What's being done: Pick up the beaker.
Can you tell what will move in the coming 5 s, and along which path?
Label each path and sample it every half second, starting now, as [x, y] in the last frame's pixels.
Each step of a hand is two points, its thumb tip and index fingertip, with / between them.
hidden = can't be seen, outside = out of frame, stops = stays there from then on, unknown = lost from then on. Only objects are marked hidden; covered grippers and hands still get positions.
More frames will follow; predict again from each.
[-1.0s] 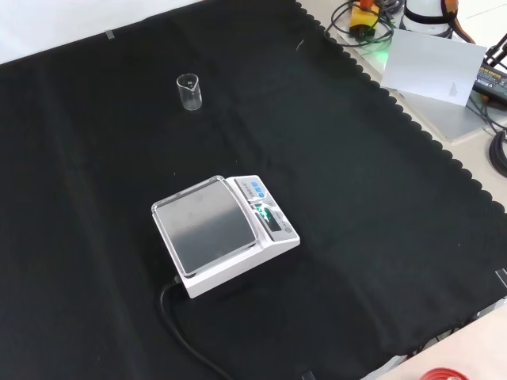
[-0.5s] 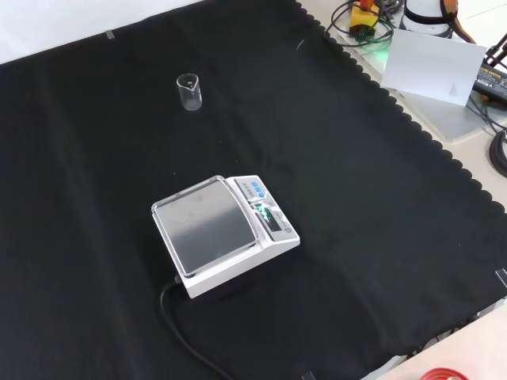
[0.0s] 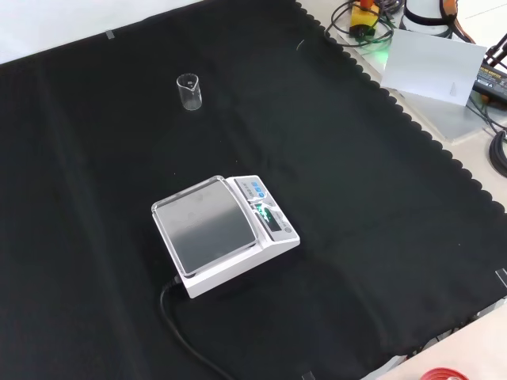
white robot hand: outside outside outside outside [222, 38]/[181, 30] [215, 37]/[177, 28] [209, 35]/[172, 26] [207, 54]/[171, 48] [205, 71]/[169, 67] [213, 84]/[171, 82] [216, 89]/[172, 87]

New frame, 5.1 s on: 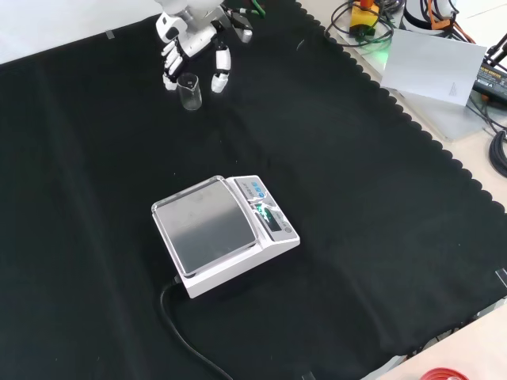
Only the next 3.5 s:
small clear glass beaker: [189, 93] [189, 93] [189, 93] [190, 92] [192, 90] [191, 87] [190, 83] [190, 79]
white robot hand: [216, 90]/[172, 88] [215, 97]/[170, 97] [210, 94]/[169, 95] [204, 94]/[174, 97] [202, 94]/[181, 96] [201, 91]/[181, 93] [201, 87]/[180, 89] [200, 83]/[180, 86]

